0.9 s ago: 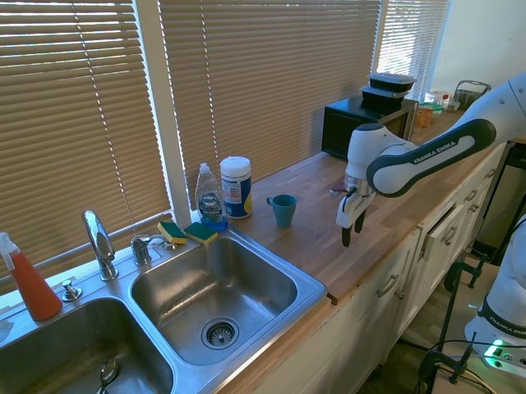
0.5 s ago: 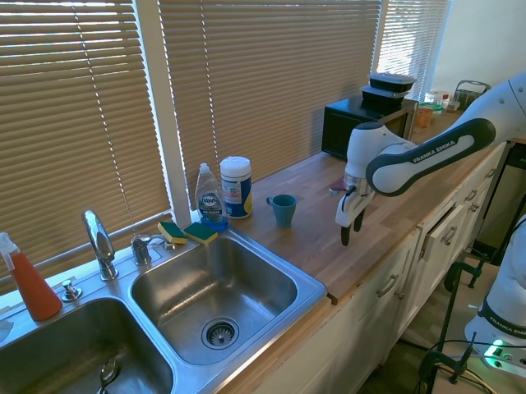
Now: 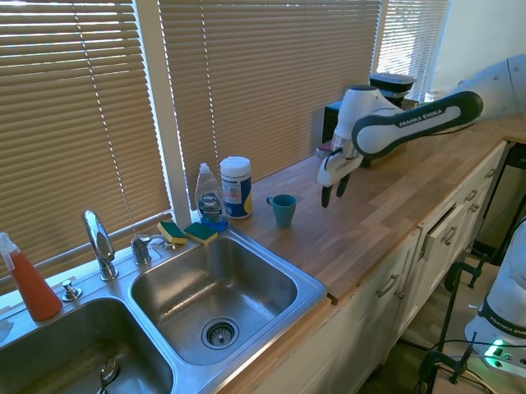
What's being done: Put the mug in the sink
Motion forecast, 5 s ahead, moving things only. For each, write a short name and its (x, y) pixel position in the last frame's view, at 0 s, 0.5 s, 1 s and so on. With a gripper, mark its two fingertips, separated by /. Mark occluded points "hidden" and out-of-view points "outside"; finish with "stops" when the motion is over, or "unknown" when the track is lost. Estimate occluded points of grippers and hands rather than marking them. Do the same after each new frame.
teal mug: (283, 210) (283, 210) (283, 210) (283, 210) (282, 210) (282, 210) (282, 210) (265, 220) (248, 231) (218, 269) (208, 298)
gripper: (339, 200)/(325, 210) (307, 190)/(291, 197) (299, 195)/(282, 201) (301, 204)/(284, 210) (299, 208)/(287, 213) (294, 211)/(288, 214) (289, 210)/(288, 210) (277, 204)/(277, 204) (255, 228)/(255, 228) (222, 271)/(222, 271) (213, 296)/(213, 296)

